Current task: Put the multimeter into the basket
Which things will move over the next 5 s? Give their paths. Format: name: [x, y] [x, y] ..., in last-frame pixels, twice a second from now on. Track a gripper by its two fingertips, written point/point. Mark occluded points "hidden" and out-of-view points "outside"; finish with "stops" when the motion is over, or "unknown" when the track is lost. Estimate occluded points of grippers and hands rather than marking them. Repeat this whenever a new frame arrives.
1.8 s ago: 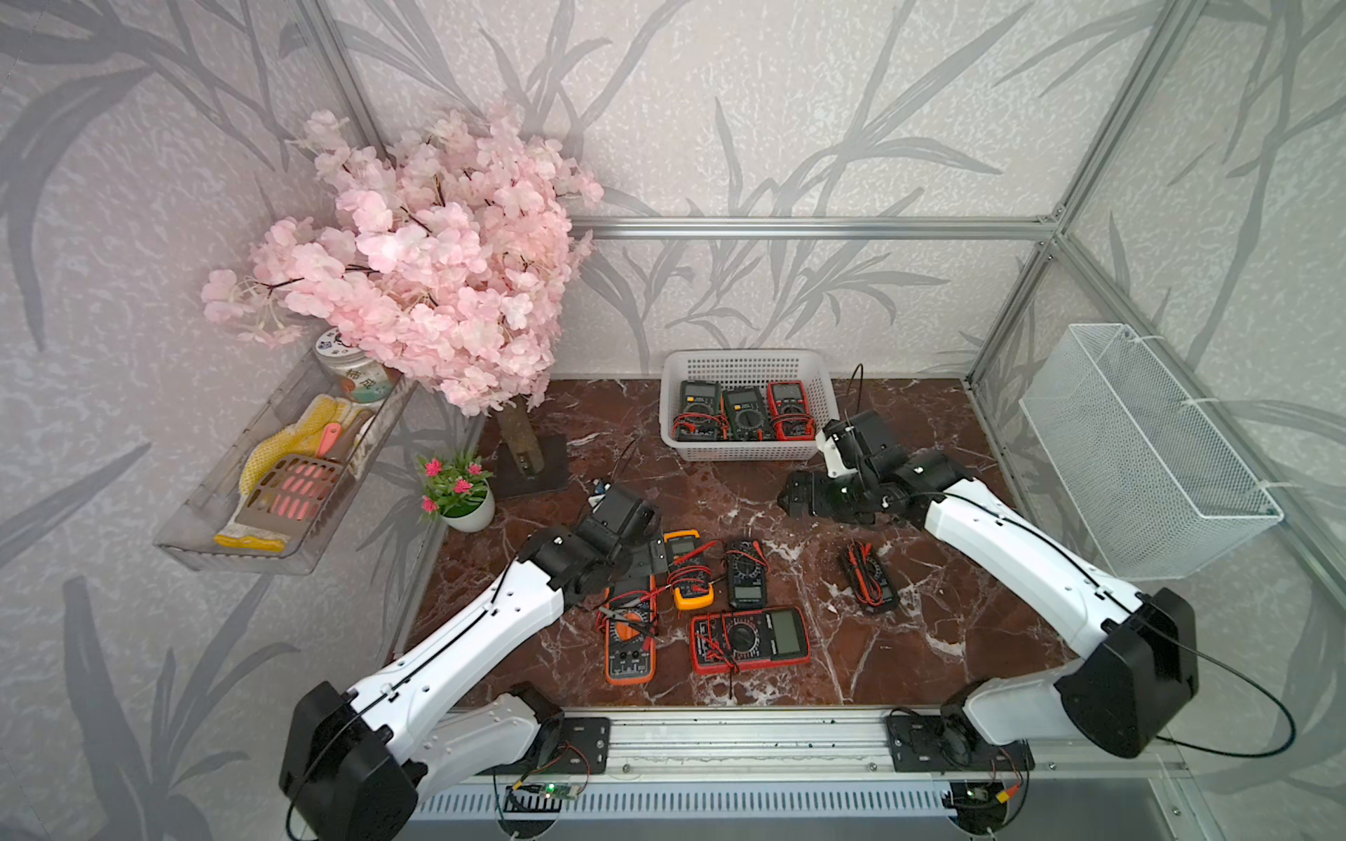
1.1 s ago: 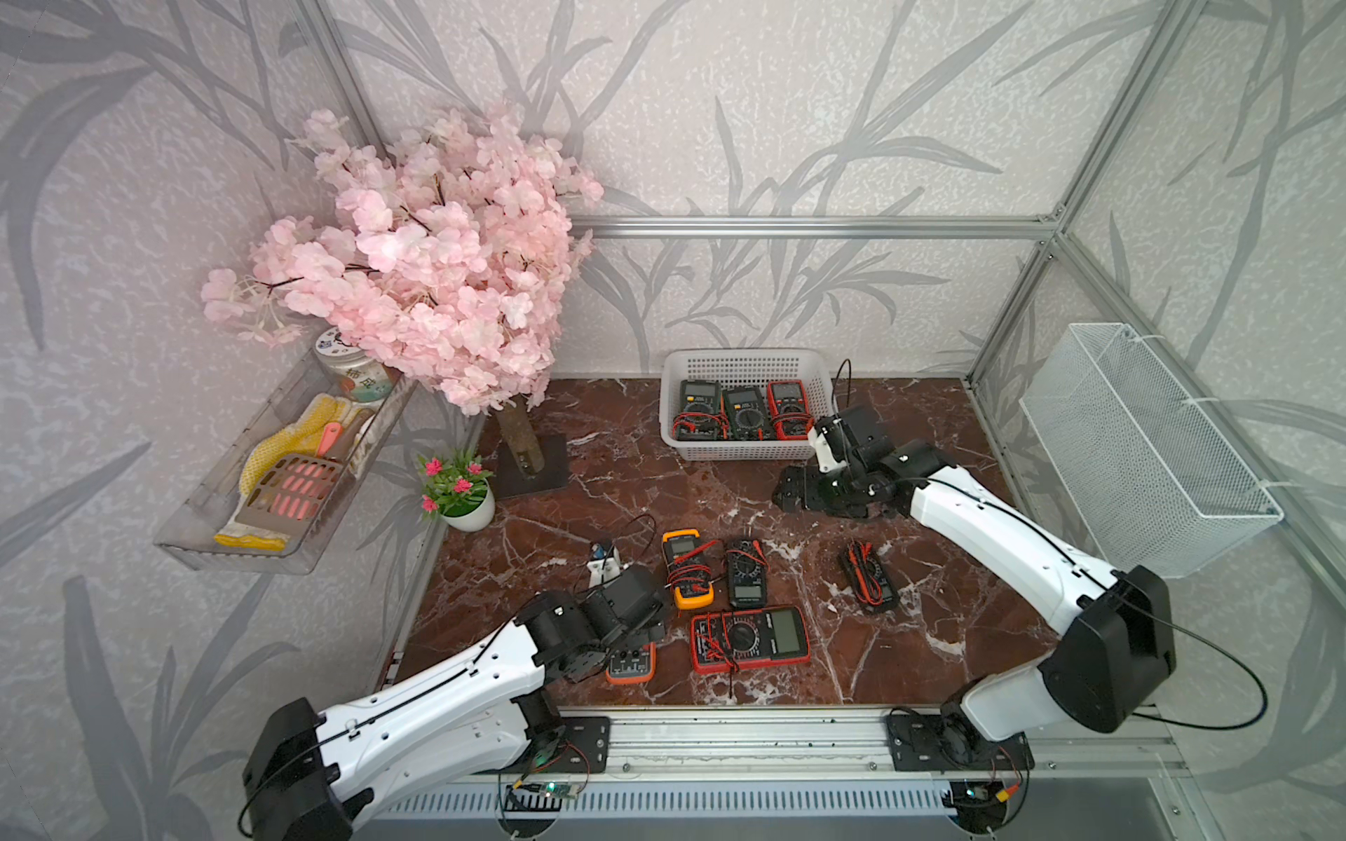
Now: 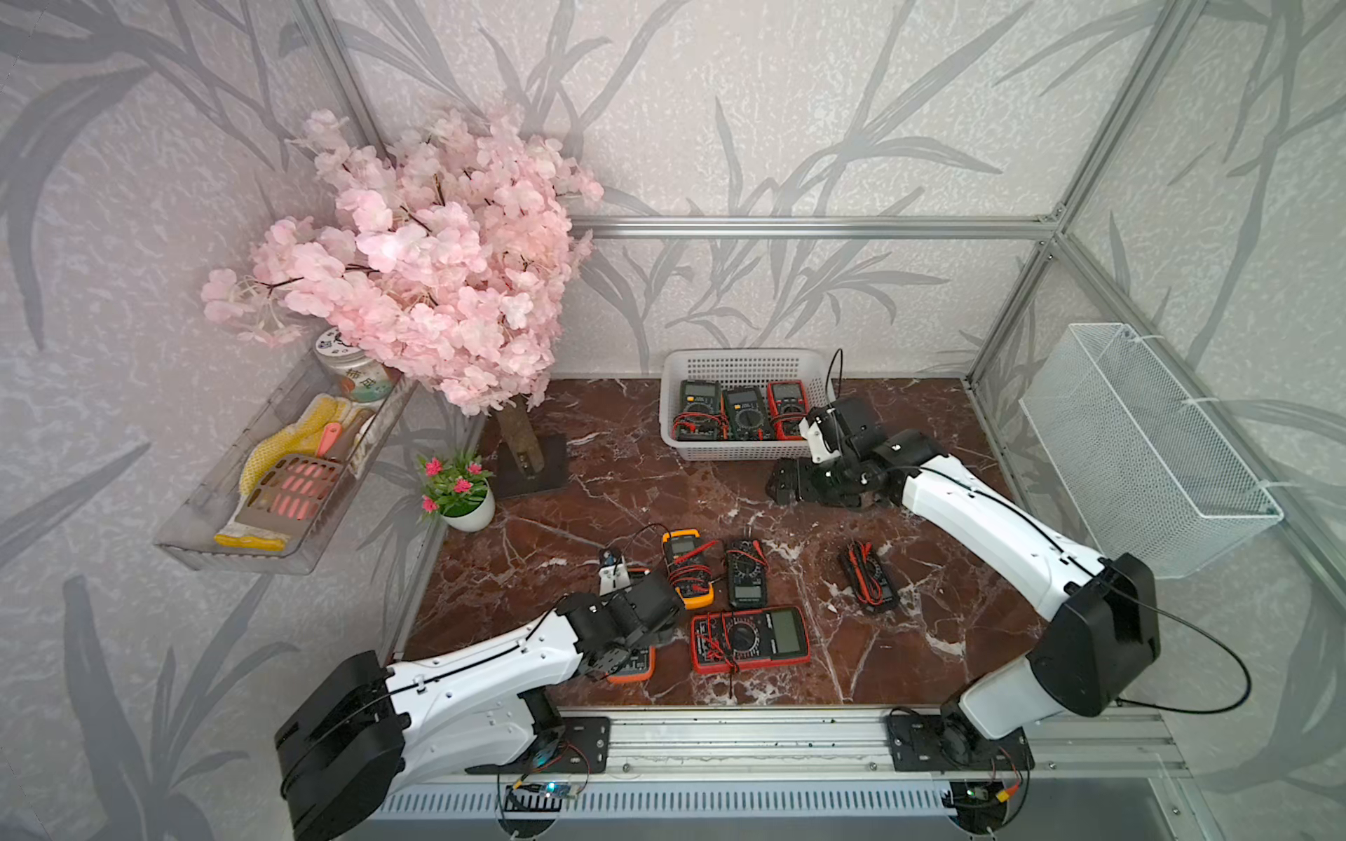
orange multimeter: [629, 627] [627, 624] [619, 606] [613, 581] [654, 492] [716, 417] [737, 398] [741, 401] stops
left gripper: [602, 645]/[665, 639] [602, 637]/[655, 635] [593, 618]/[646, 617] [588, 591]/[640, 591] [631, 498]/[681, 496] [693, 416]/[742, 413] [714, 397]/[761, 397] [718, 399]/[765, 400] [720, 398]/[772, 400] [715, 390]/[771, 389] [709, 429]/[765, 429]
right gripper: [778, 465]/[770, 496] [774, 458]/[765, 491] [770, 452]/[761, 486] [767, 447]/[758, 480] [782, 431]/[774, 465] [828, 375]/[813, 412] [848, 336]/[826, 374] [861, 317]/[834, 351] [875, 301]/[843, 333] [870, 325]/[837, 357] [867, 412]/[838, 443]

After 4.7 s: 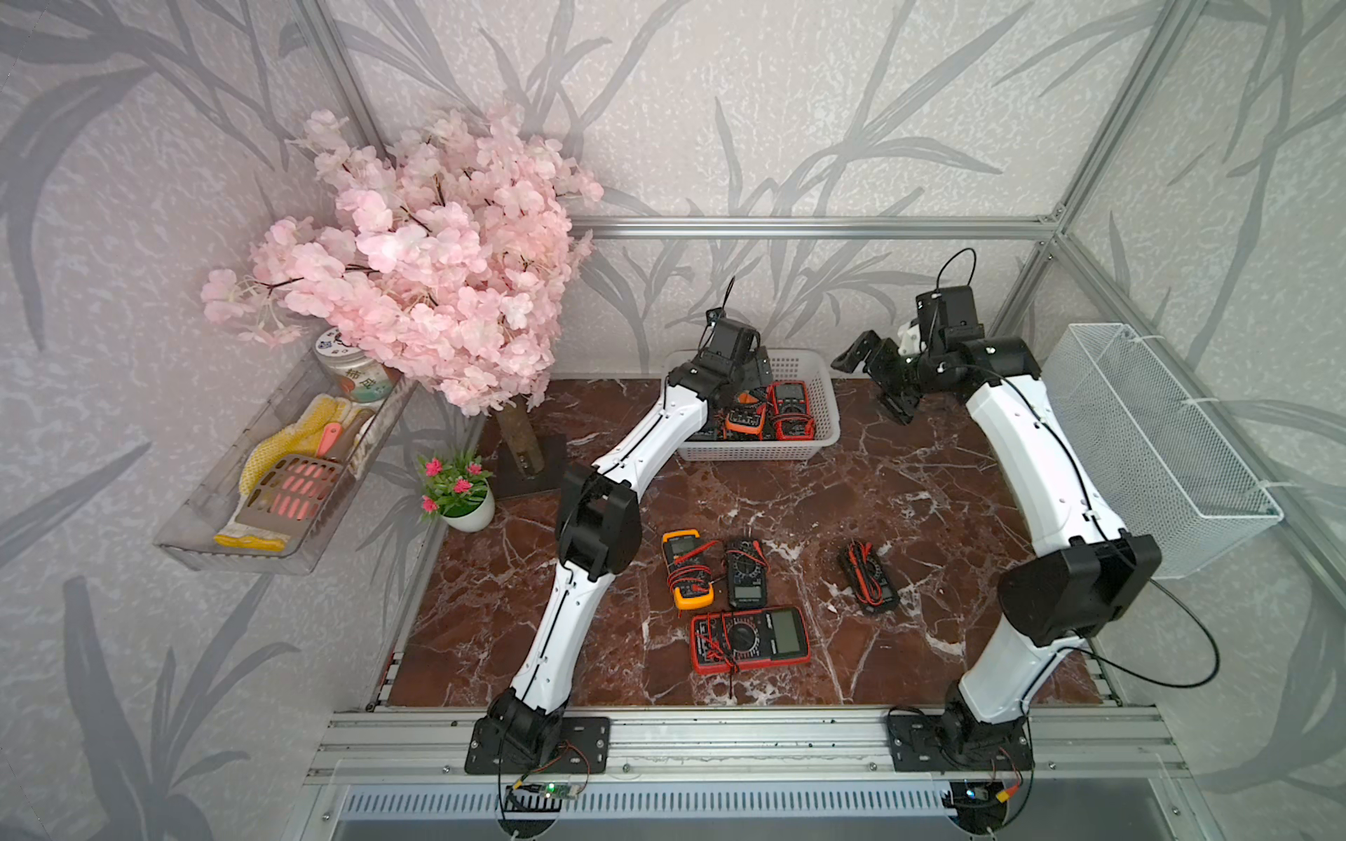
left gripper: [713, 387]/[770, 385] [712, 460]/[763, 457] [728, 571]/[763, 552] [734, 639]/[761, 607] [736, 658]/[758, 617] [743, 665]/[756, 615] [752, 674]/[754, 619] [758, 678]/[753, 622] [760, 680]/[753, 622] [758, 680]/[750, 620] [750, 677]/[747, 618]
right gripper: [869, 334]/[835, 366] [865, 435]/[839, 467] [857, 477]/[841, 512] [853, 495]/[841, 531] stops

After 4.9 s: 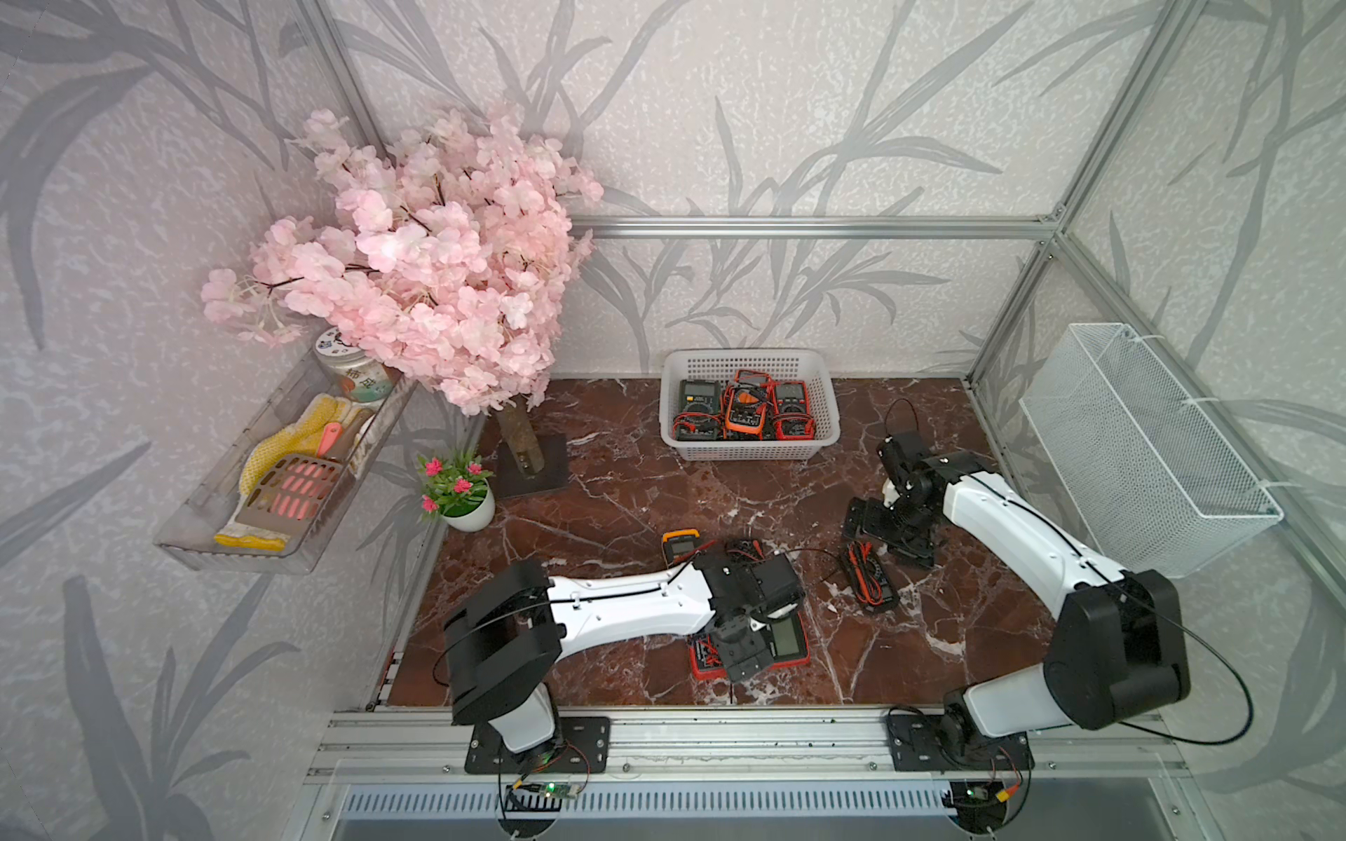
large red multimeter: [749, 641] [749, 641] [749, 641] [749, 641] [750, 641] [754, 635] [768, 590] [787, 491] [790, 392] [778, 372] [779, 382]
left gripper: [751, 677]/[747, 618] [749, 675]/[747, 616] [753, 677]/[747, 618] [756, 677]/[747, 617] [758, 676]/[747, 616] [764, 667]/[749, 609] [781, 620]/[757, 566] [804, 513]/[768, 475] [813, 407]/[767, 390] [805, 386]/[755, 380] [805, 393]/[756, 387]
right gripper: [854, 500]/[845, 536] [854, 500]/[845, 536] [854, 500]/[845, 536] [852, 502]/[845, 538] [852, 502]/[845, 538] [851, 500]/[845, 536] [853, 491]/[845, 527] [860, 478]/[848, 513] [862, 462]/[850, 498] stops

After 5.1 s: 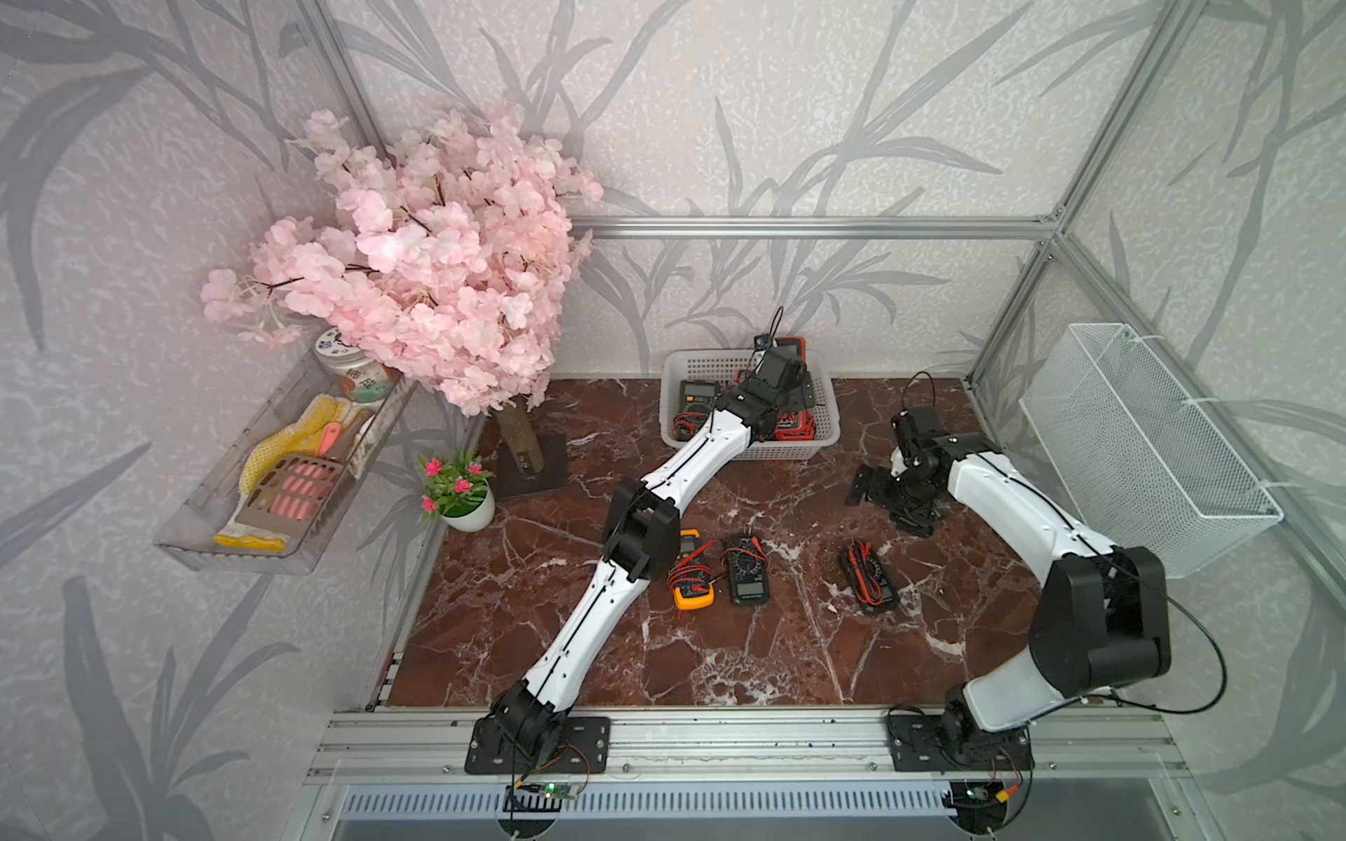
left gripper: [805, 395]/[757, 389] [808, 399]/[754, 390] [802, 404]/[750, 395] [796, 405]/[745, 398] [793, 402]/[742, 398] [792, 393]/[745, 400] [795, 367]/[755, 395] [780, 368]/[743, 396] [749, 437]/[700, 450] [728, 486]/[678, 492] [714, 525]/[662, 528]
right gripper: [860, 467]/[850, 502] [863, 467]/[852, 502] [864, 467]/[853, 502] [857, 451]/[841, 484] [840, 419]/[816, 444] [832, 397]/[802, 414] [840, 397]/[807, 410] [861, 402]/[826, 418] [861, 439]/[839, 467] [844, 489]/[829, 523] [829, 526]/[822, 563]

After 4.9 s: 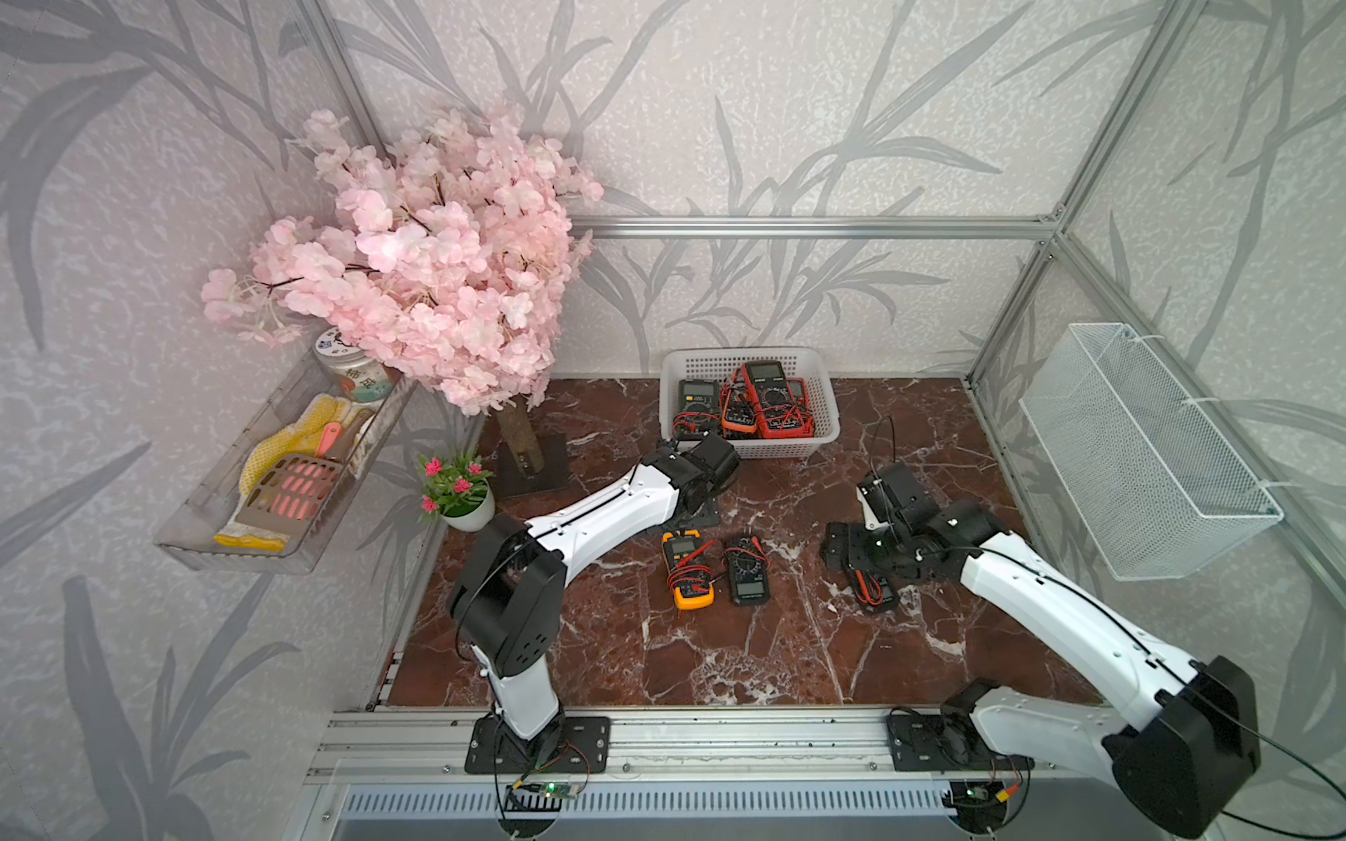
yellow multimeter: [688, 570] [688, 570] [688, 570] [687, 570] [673, 560] [667, 496] [684, 429] [693, 409] [687, 405] [686, 404] hidden
left gripper: [713, 521]/[663, 524] [715, 535]/[660, 540] [711, 545]/[660, 551] [707, 550]/[660, 556] [693, 538]/[648, 545] [689, 475]/[645, 478] [707, 410]/[663, 410] [717, 392]/[672, 392] [715, 388]/[666, 389] [720, 387]/[666, 389] [720, 435]/[667, 441]
right gripper: [831, 526]/[822, 563] [826, 526]/[820, 563] [823, 526]/[818, 563] [822, 524]/[817, 562] [822, 521]/[817, 559] [828, 502]/[826, 540] [835, 488]/[833, 526] [829, 490]/[825, 528] [822, 498]/[819, 538] [822, 513]/[818, 551] [835, 531]/[834, 570]

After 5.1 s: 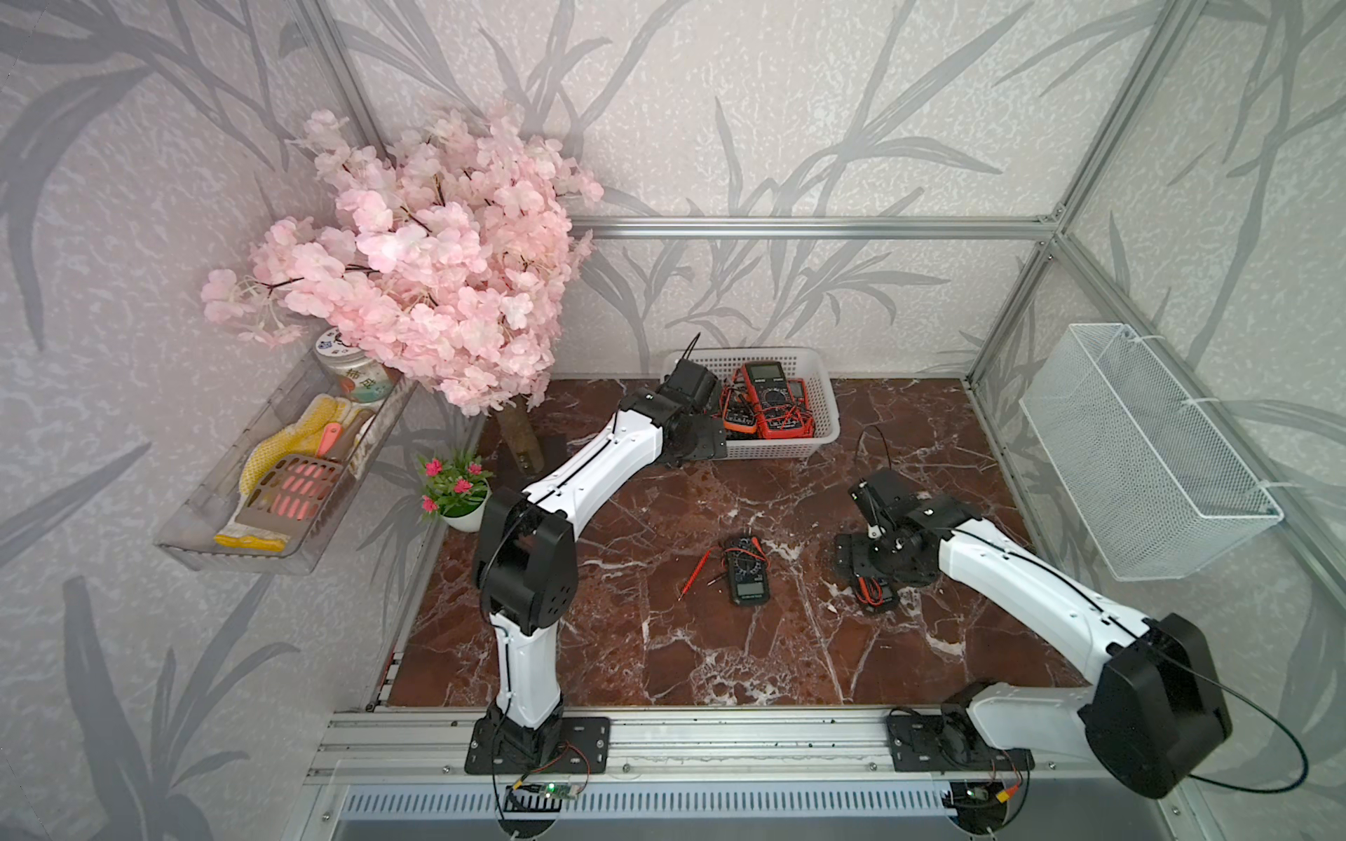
black multimeter wrapped in red leads: [869, 576] [869, 576] [869, 576] [866, 577] [857, 548] [840, 473] [822, 397] [805, 376] [805, 385] stops
left gripper: [719, 452]/[667, 460] [716, 468]/[660, 479] [713, 484]/[654, 498] [712, 486]/[653, 501] [708, 486]/[650, 501] [701, 482]/[646, 496] [694, 477]/[642, 492] [694, 484]/[642, 496] [696, 484]/[642, 496] [713, 495]/[658, 508] [731, 507]/[674, 519]
right gripper: [839, 536]/[839, 576] [838, 542]/[838, 580] [837, 549]/[837, 584] [840, 551]/[841, 586] [836, 522]/[838, 556] [823, 446]/[824, 481] [810, 370]/[810, 406] [795, 351]/[797, 389] [793, 362]/[799, 402] [803, 368]/[805, 406] [814, 375]/[811, 411]

